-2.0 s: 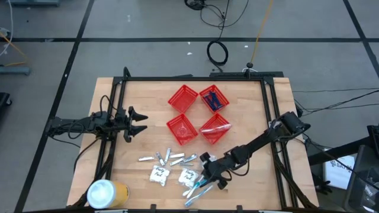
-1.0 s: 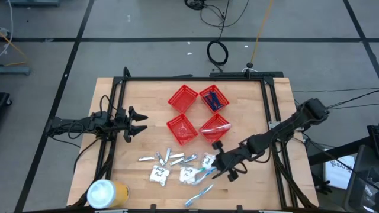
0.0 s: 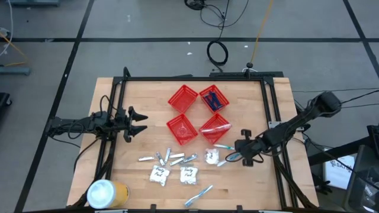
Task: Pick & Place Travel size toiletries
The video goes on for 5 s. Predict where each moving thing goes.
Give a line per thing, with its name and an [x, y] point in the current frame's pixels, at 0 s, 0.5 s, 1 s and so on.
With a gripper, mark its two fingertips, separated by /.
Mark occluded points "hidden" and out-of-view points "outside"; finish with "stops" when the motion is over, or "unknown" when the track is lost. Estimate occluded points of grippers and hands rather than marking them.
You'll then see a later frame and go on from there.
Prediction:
green toothbrush: [228, 147] [224, 148] [224, 149] [226, 149] [224, 140] [217, 131] [210, 129] stops
robot's right gripper: [237, 151]/[237, 150] [227, 152]/[227, 144] [226, 151]/[226, 148] [227, 149]/[227, 149] [228, 141]/[228, 141] [217, 130]/[217, 130] [210, 129]/[210, 129] [210, 132]/[209, 131] [210, 130]/[209, 126] [221, 159]/[218, 153] [226, 169]/[223, 161]

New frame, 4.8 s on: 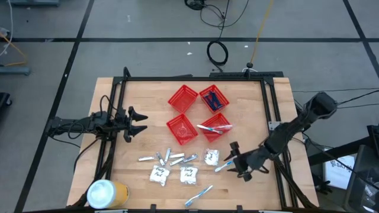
blue toothbrush: [228, 164] [229, 163] [230, 164] [221, 151] [211, 139] [207, 134] [209, 131] [213, 130] stops
robot's right gripper: [227, 170]/[224, 162] [227, 171]/[224, 163] [226, 167]/[226, 166] [215, 156]/[215, 156] [203, 138]/[203, 137] [200, 135]/[200, 135] [203, 131]/[203, 131] [207, 129]/[207, 129] [207, 129]/[208, 128] [204, 133]/[205, 126] [208, 136]/[208, 129]

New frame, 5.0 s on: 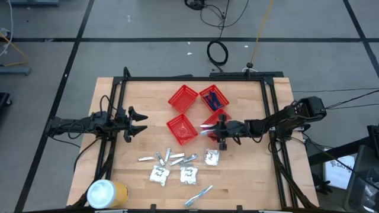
blue toothbrush: [198, 196] [198, 196] [198, 196] [198, 196] [198, 196] [198, 190] [204, 156] [211, 132] [214, 127] stops
robot's right gripper: [208, 136]/[208, 129] [205, 136]/[205, 130] [209, 163]/[206, 155] [210, 193]/[204, 181] [209, 194]/[205, 185] [208, 188]/[207, 187] [215, 157]/[215, 156] [223, 127]/[223, 126] [222, 127]/[222, 125] [221, 123]/[221, 117] [220, 122]/[221, 115]

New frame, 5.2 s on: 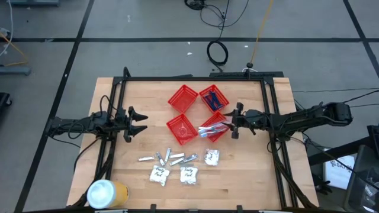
small white packet: [212, 157] [212, 157] [211, 157] [204, 150] [197, 143] [192, 135] [191, 124] [191, 119] [192, 118] [184, 101] [179, 94]
robot's left gripper: [149, 117]/[148, 126] [149, 117]/[148, 126] [149, 117]/[148, 126] [149, 117]/[148, 126] [148, 114]/[147, 123] [149, 112]/[148, 119] [174, 116]/[175, 126] [189, 112]/[192, 123] [188, 112]/[191, 119] [180, 99]/[180, 100] [178, 94]/[178, 94]
robot's right gripper: [221, 122]/[222, 115] [218, 148]/[217, 138] [213, 160]/[213, 150] [214, 159]/[214, 156] [207, 154]/[207, 153] [197, 131]/[197, 130] [197, 122]/[197, 121] [197, 121]/[197, 120] [197, 121]/[197, 120] [199, 121]/[201, 116] [207, 118]/[209, 110]

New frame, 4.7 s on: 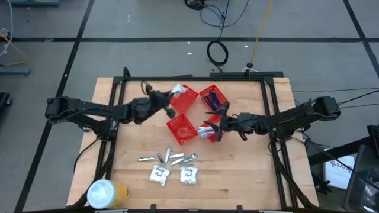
small white packet: [178, 91] [180, 96] [182, 101] [183, 104] stops
small white packet: [159, 175] [159, 175] [159, 175] [159, 175] [159, 175] [160, 175] [161, 175] [166, 170] [172, 149] [177, 125] [182, 101]
robot's left gripper: [175, 91]/[175, 91] [179, 95]/[180, 95] [177, 92]/[184, 98] [179, 101]/[185, 111] [168, 153]/[169, 165] [158, 174]/[161, 182] [158, 177]/[159, 181] [163, 178]/[163, 178] [177, 118]/[177, 118] [180, 96]/[180, 96] [183, 98]/[184, 99]

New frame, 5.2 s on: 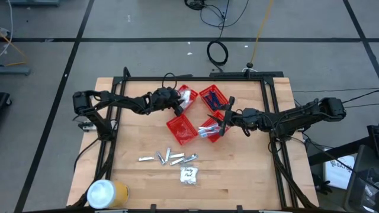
robot's left gripper: [182, 97]/[184, 100] [180, 95]/[185, 102] [177, 87]/[182, 92] [184, 96]/[188, 99] [186, 99]/[189, 102] [187, 93]/[190, 96] [177, 102]/[180, 106] [163, 120]/[165, 125] [162, 123]/[163, 128] stops
robot's right gripper: [208, 114]/[210, 107] [208, 114]/[210, 107] [208, 113]/[210, 107] [208, 113]/[210, 107] [208, 113]/[210, 107] [208, 113]/[210, 107] [208, 115]/[210, 108] [207, 151]/[205, 143] [196, 185]/[192, 176] [196, 177]/[193, 169] [195, 179]/[192, 172]

